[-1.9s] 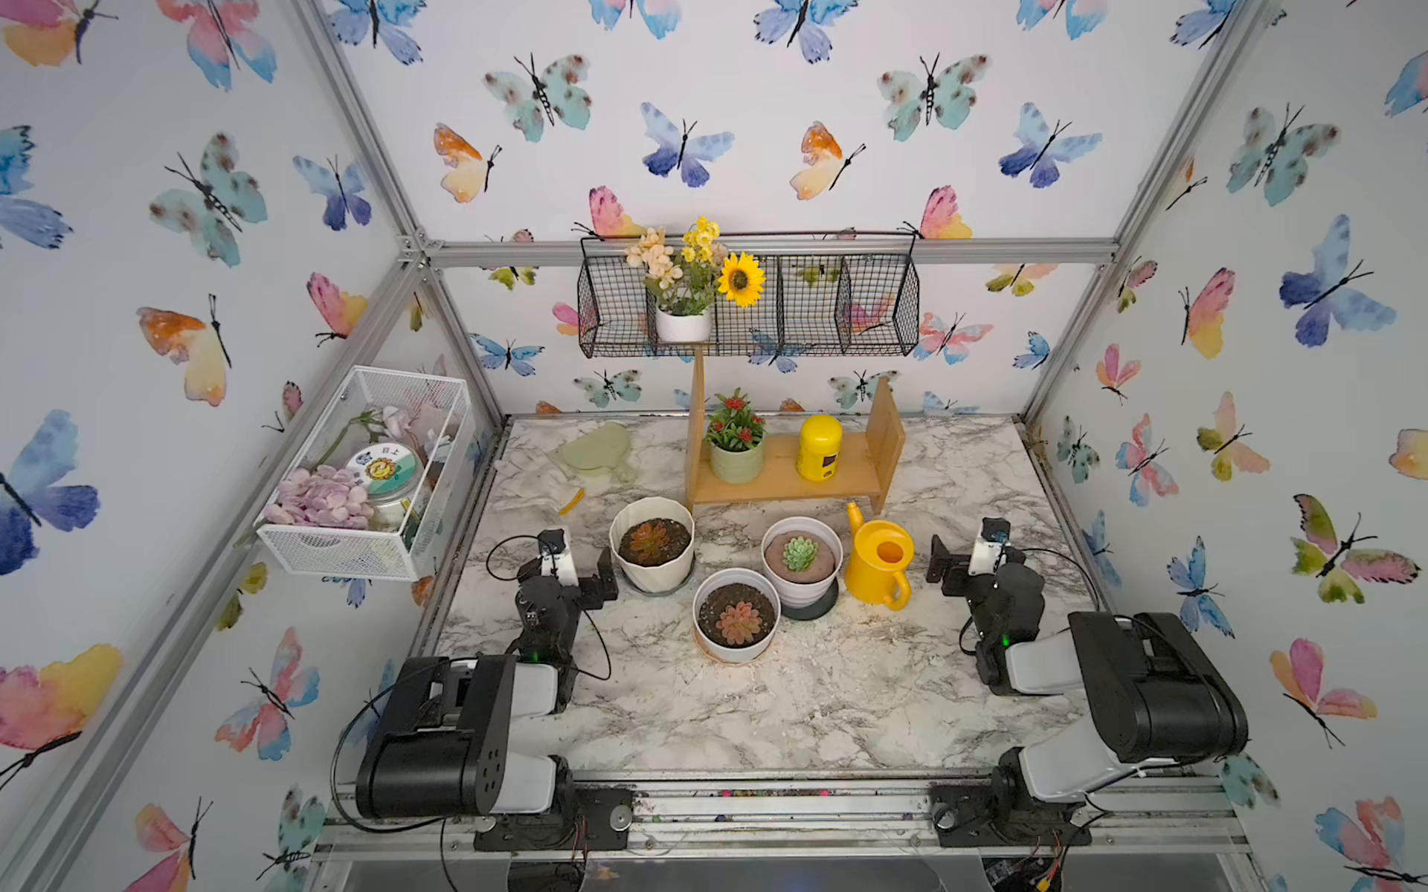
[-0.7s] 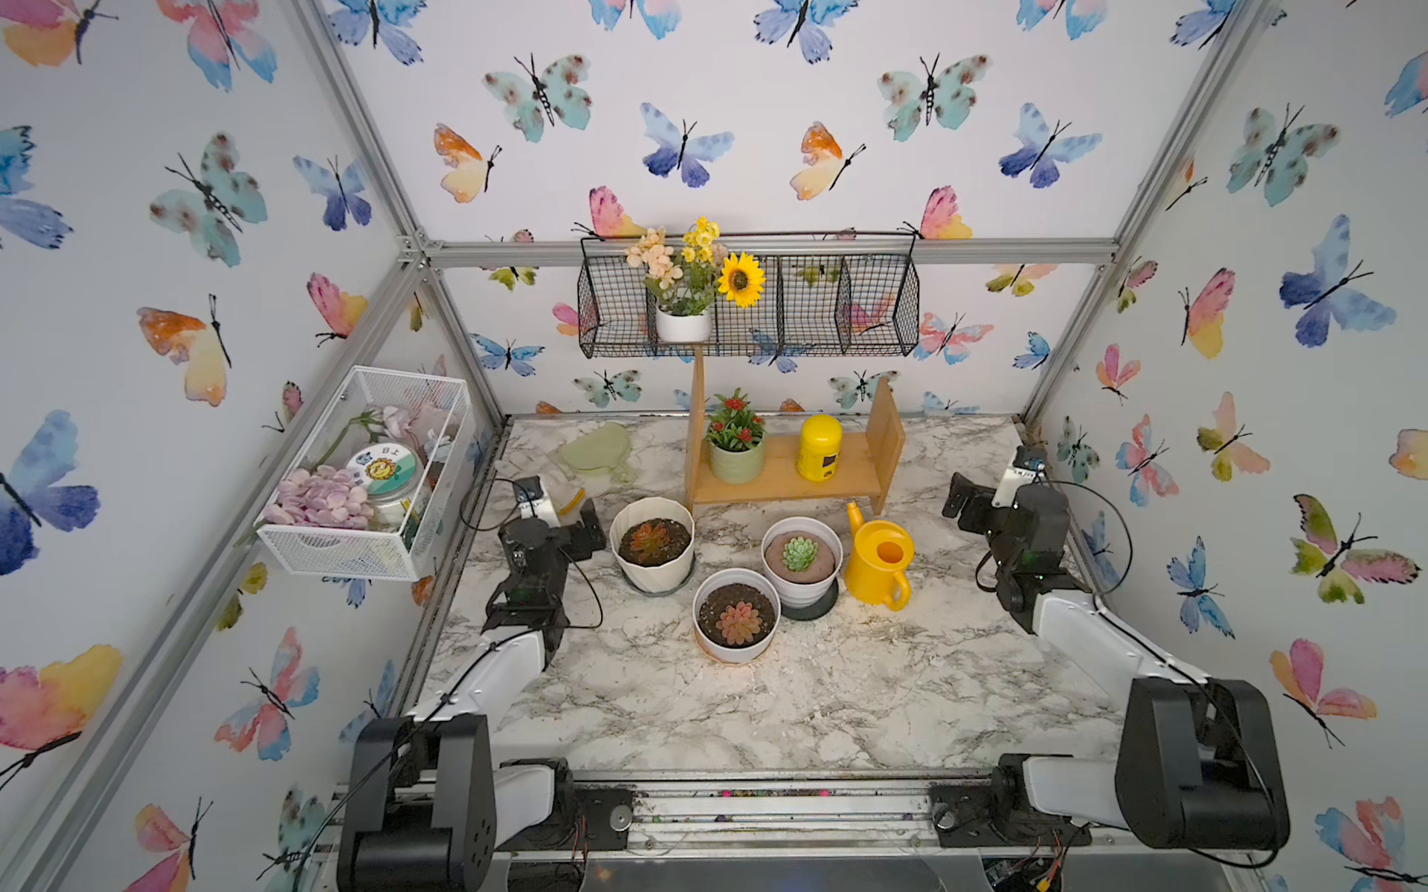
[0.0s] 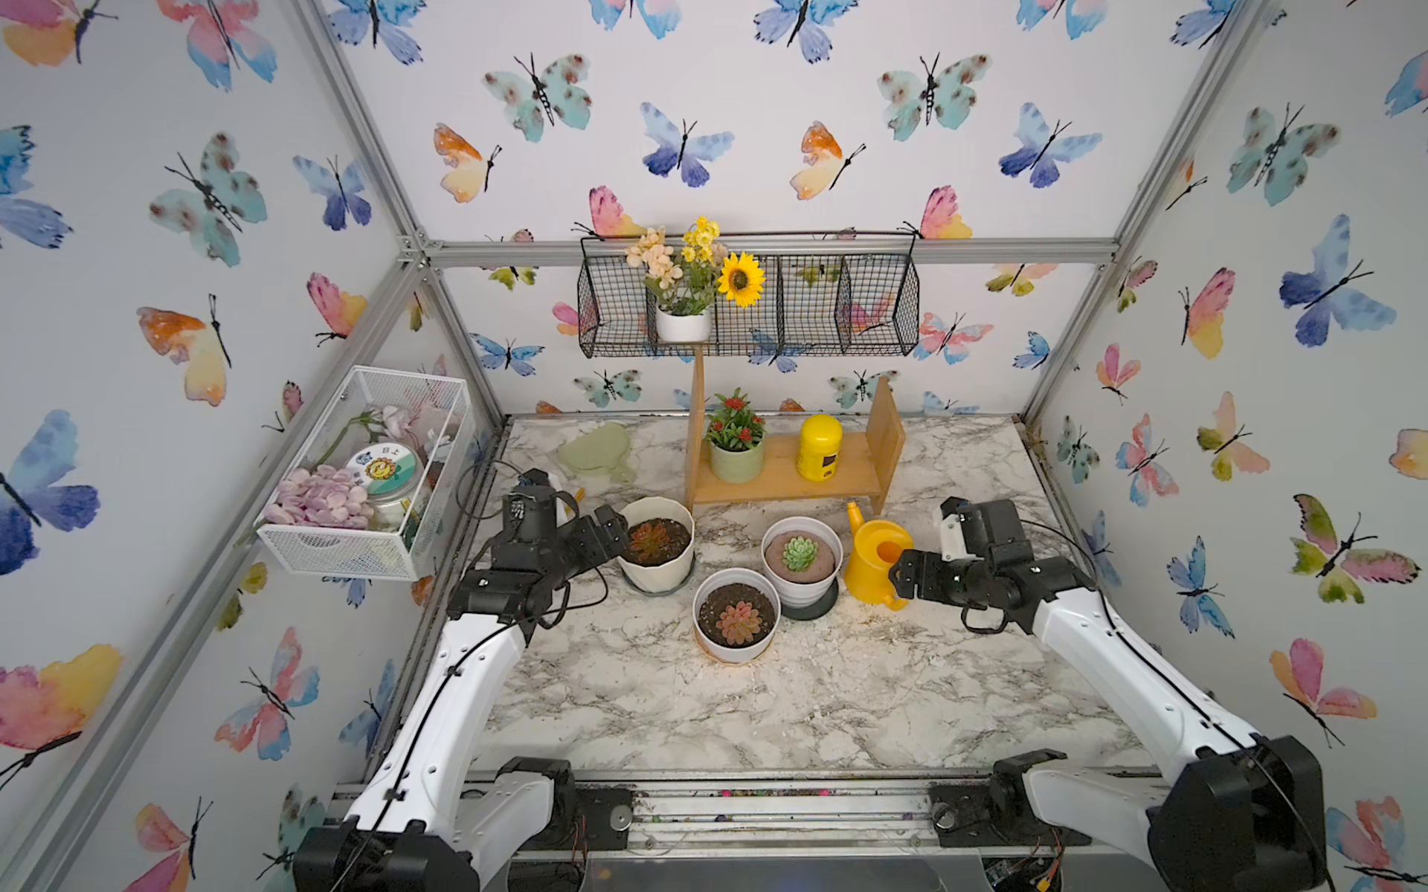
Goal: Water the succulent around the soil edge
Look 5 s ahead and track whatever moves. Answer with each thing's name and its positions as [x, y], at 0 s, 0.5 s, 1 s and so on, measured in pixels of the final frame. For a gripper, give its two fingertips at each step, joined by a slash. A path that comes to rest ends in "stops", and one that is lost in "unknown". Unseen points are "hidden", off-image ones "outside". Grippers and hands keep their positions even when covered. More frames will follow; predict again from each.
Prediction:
yellow watering can: [879, 562] [879, 562] [879, 562] [880, 559] [891, 553] [900, 545] [904, 541] [884, 563] [863, 590] [850, 610] [843, 624]
left gripper: [625, 517]/[602, 506] [622, 526]/[600, 513] [629, 536]/[609, 522] [627, 545]/[609, 529] [625, 553]/[607, 540] [625, 553]/[607, 538] [627, 537]/[608, 521] [636, 534]/[616, 517] [645, 537]/[627, 517] stops
right gripper: [888, 575]/[906, 551] [888, 589]/[901, 564] [878, 585]/[893, 563] [889, 591]/[895, 580] [900, 586]/[904, 575] [911, 577]/[916, 565] [918, 572]/[922, 561] [900, 592]/[904, 580] [881, 617]/[885, 606] [868, 636]/[872, 625] [860, 649]/[865, 638]

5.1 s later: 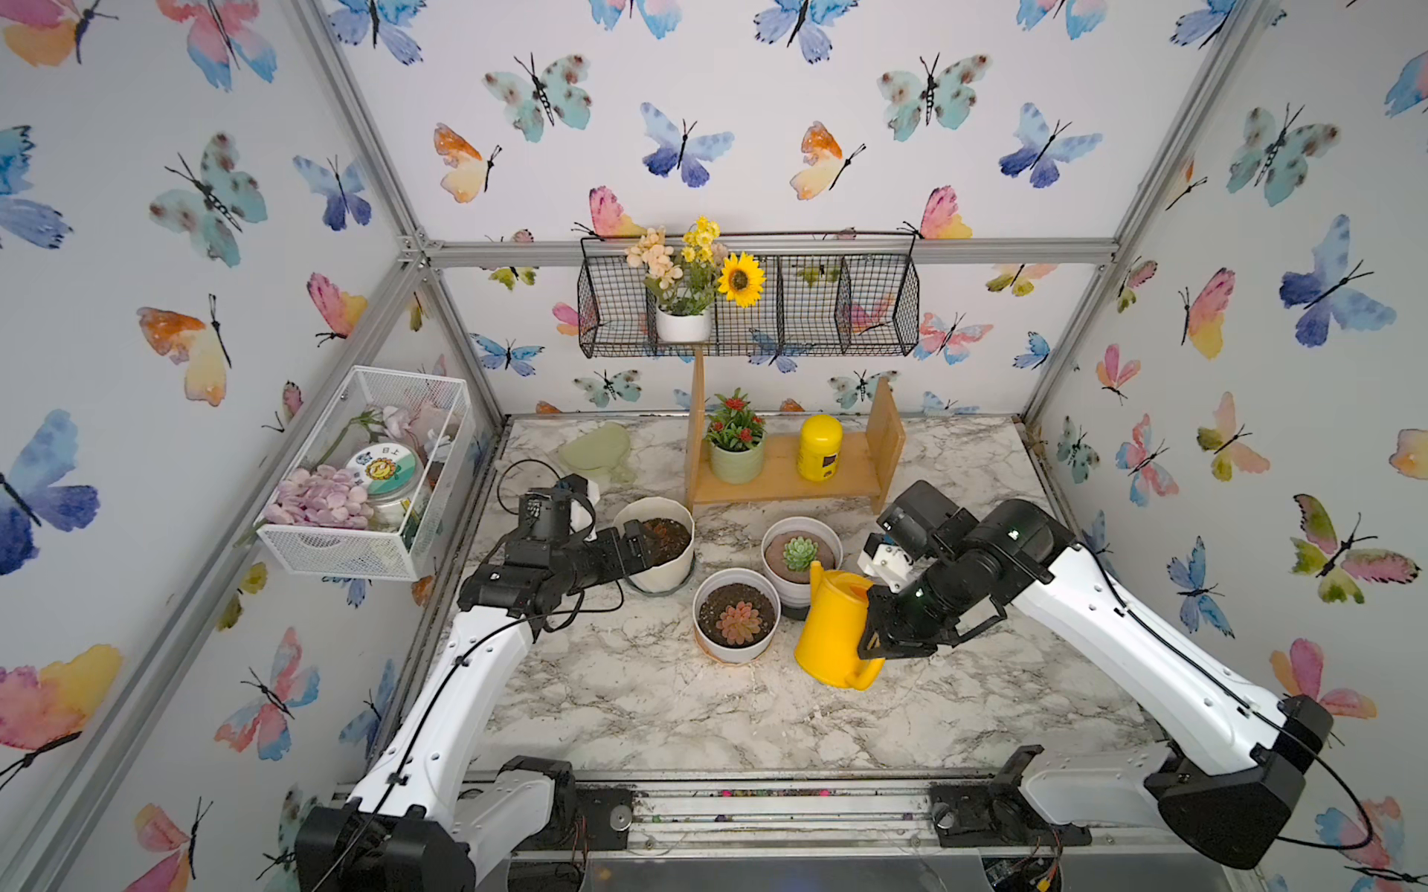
yellow watering can: [841, 627] [826, 622] [813, 618] [804, 614] [796, 604] [800, 591] [803, 583] [818, 582] [831, 599] [843, 607] [847, 566]
right gripper: [859, 651]/[864, 640] [846, 645]/[851, 634] [831, 640]/[836, 629] [822, 634]/[826, 623] [814, 624]/[818, 613] [817, 611]/[822, 600] [821, 603]/[825, 591] [836, 602]/[840, 591] [849, 621]/[854, 610] [861, 631]/[865, 620] [865, 596]/[869, 585]

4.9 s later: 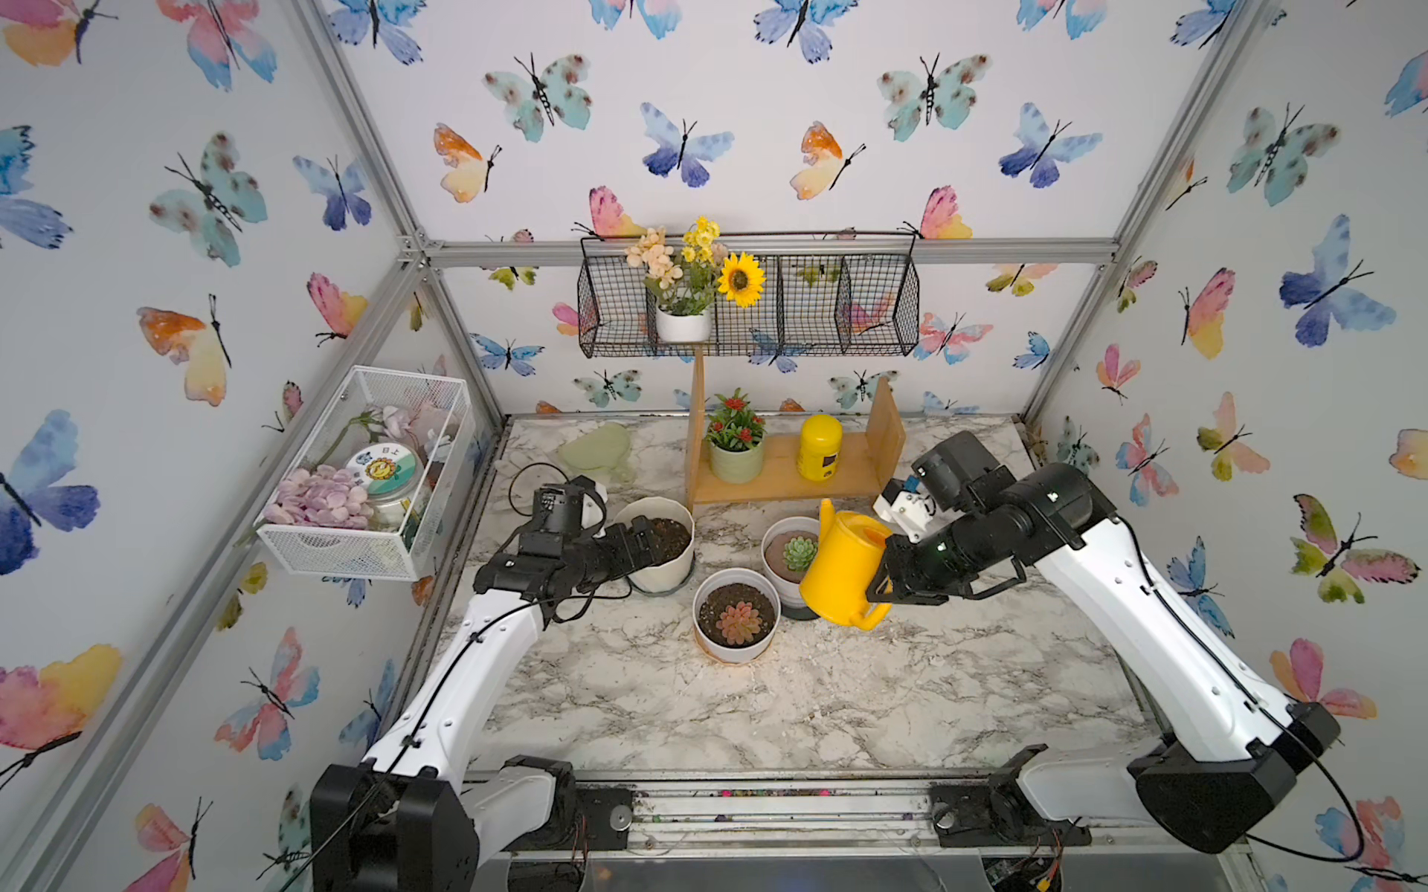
yellow watering can: [850, 566] [823, 564] [768, 665] [785, 694] [792, 700] [773, 700] [759, 698] [745, 698] [733, 671] [726, 638] [736, 624]
left gripper: [658, 537]/[645, 517] [645, 520]/[618, 500] [645, 544]/[622, 524] [651, 578]/[631, 553] [654, 582]/[634, 560] [656, 582]/[636, 559] [658, 578]/[638, 555] [660, 572]/[642, 549] [659, 561]/[646, 539] [659, 533]/[647, 512] [673, 519]/[659, 497]
right gripper: [868, 595]/[872, 584] [846, 598]/[850, 586] [794, 696]/[799, 685] [810, 725]/[814, 714] [814, 731]/[819, 720] [795, 727]/[800, 716] [779, 723]/[783, 711] [765, 723]/[769, 711] [752, 695]/[757, 684] [746, 660]/[750, 649] [755, 648]/[759, 636]

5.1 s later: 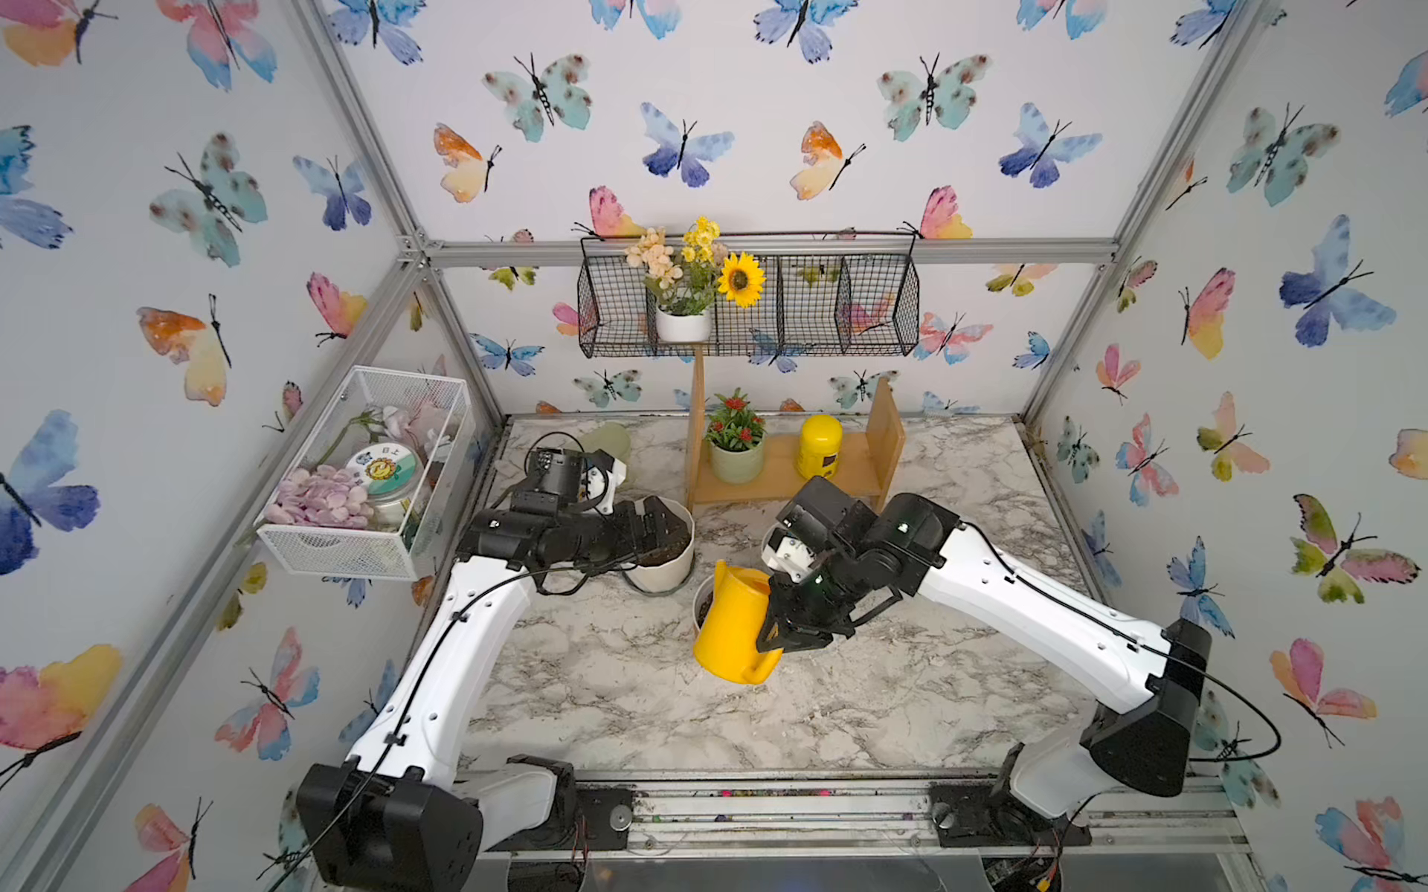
yellow watering can: [739, 622] [756, 631] [761, 632] [776, 642] [791, 664] [792, 680] [760, 656] [739, 592] [720, 546] [708, 551] [693, 555]
left gripper: [676, 520]/[663, 497] [712, 544]/[689, 524] [734, 588]/[714, 568] [738, 605]/[720, 585] [723, 606]/[705, 585] [705, 597]/[688, 572] [656, 556]/[630, 532] [642, 530]/[614, 508] [631, 495]/[602, 473] [629, 470]/[600, 444] [628, 473]/[600, 450]
right gripper: [756, 647]/[761, 636] [776, 656]/[781, 644] [782, 657]/[786, 646] [798, 667]/[802, 656] [811, 688]/[816, 677] [812, 704]/[817, 693] [782, 683]/[787, 672] [760, 625]/[764, 614] [739, 584]/[743, 573] [724, 588]/[728, 576] [709, 590]/[713, 579]

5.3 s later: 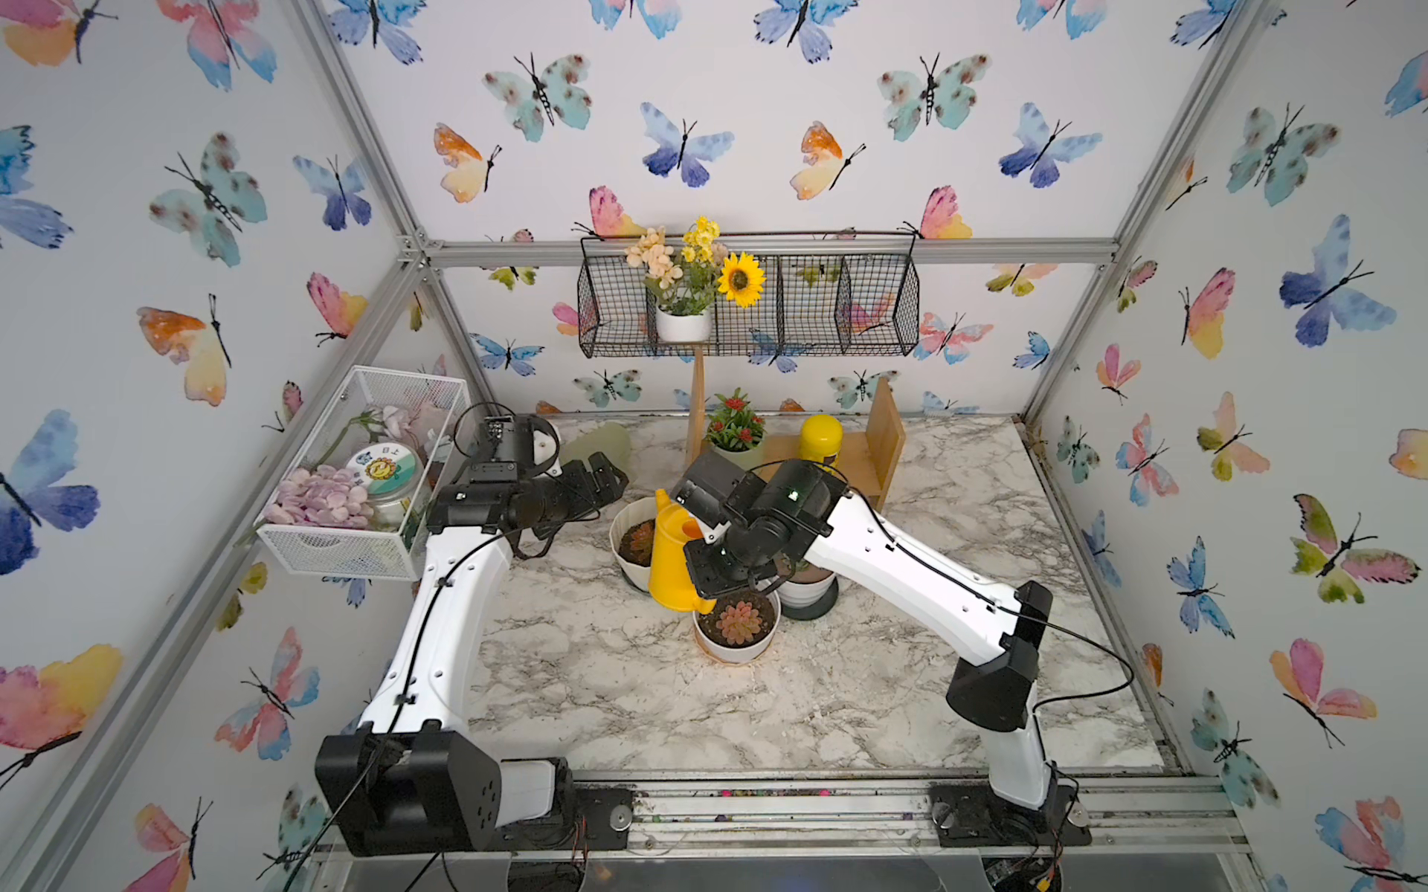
yellow watering can: [685, 557] [673, 571] [664, 581] [650, 581] [631, 578] [627, 564] [642, 550] [657, 549] [663, 549] [686, 552] [694, 557]
right gripper: [701, 591]/[705, 580] [687, 598]/[691, 587] [677, 606]/[682, 595] [662, 604]/[666, 593] [642, 600]/[646, 589] [636, 585]/[641, 573] [651, 568]/[656, 557] [666, 569]/[671, 557] [674, 569]/[679, 558] [700, 574]/[704, 563] [707, 580]/[712, 569]

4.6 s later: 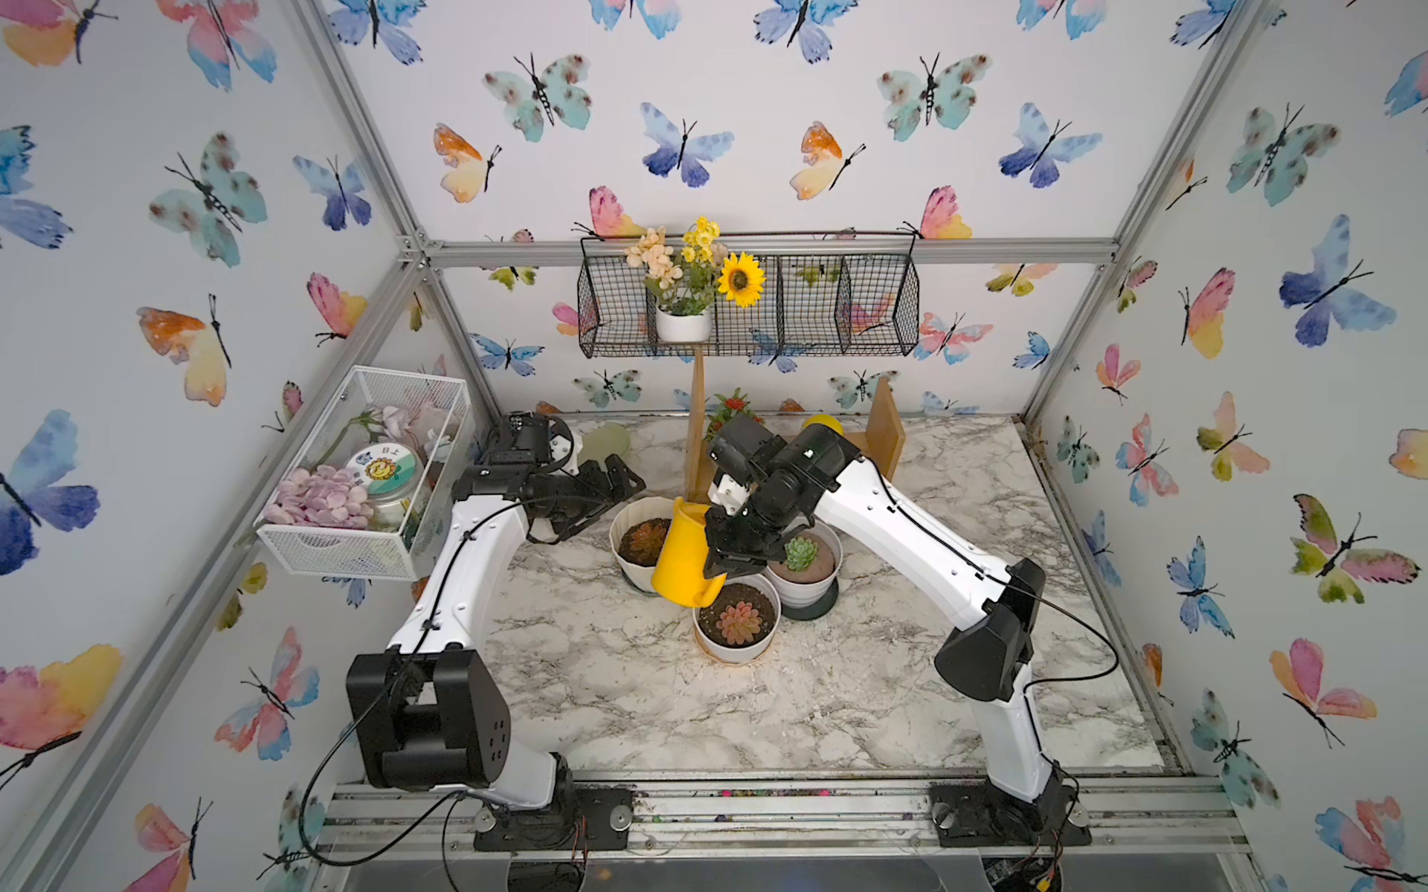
yellow watering can: [692, 553] [692, 557] [676, 555] [667, 561] [656, 579] [632, 573] [635, 551] [649, 526] [711, 488] [803, 503] [884, 519]
left gripper: [647, 484]/[616, 453] [647, 481]/[616, 450] [650, 479]/[617, 449] [653, 481]/[620, 452] [655, 490]/[621, 462] [631, 468]/[597, 441] [622, 461]/[589, 434] [622, 466]/[587, 439] [631, 454]/[597, 431] [657, 464]/[623, 446] [686, 493]/[653, 479]
right gripper: [705, 575]/[710, 564] [705, 579]/[709, 568] [688, 575]/[693, 564] [678, 580]/[683, 569] [667, 598]/[672, 587] [643, 593]/[648, 582] [646, 572]/[651, 561] [663, 551]/[667, 540] [728, 524]/[732, 513] [814, 544]/[818, 532] [888, 560]/[893, 548]

